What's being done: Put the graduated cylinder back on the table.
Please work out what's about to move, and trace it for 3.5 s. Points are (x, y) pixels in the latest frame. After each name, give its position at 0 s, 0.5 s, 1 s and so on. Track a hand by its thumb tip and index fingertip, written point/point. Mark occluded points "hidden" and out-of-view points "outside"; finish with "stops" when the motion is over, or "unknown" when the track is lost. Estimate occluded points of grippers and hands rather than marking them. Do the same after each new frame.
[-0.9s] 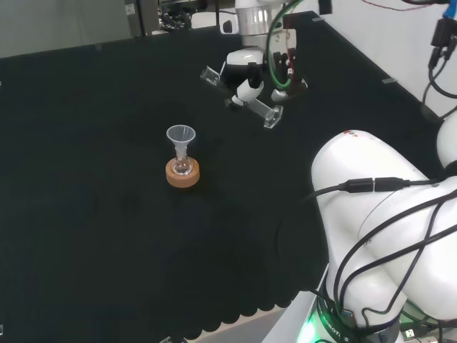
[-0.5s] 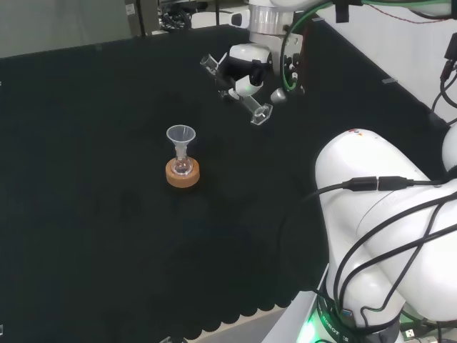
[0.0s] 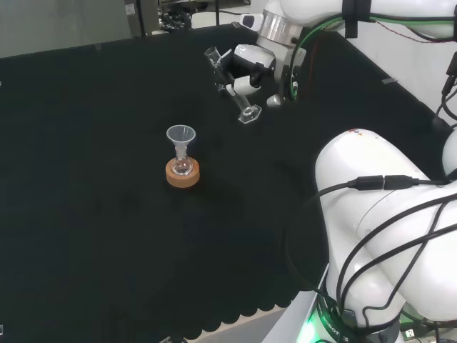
clear graduated cylinder: (231, 84) (229, 84) (227, 86) (226, 93) (226, 98) stops
five-fingered robot hand: (219, 87)/(216, 74) (218, 84)/(218, 72) (216, 86)/(217, 75) (216, 92)/(217, 81) (215, 97)/(216, 86) (215, 98)/(214, 84) (216, 92)/(215, 72) (216, 86)/(216, 60)

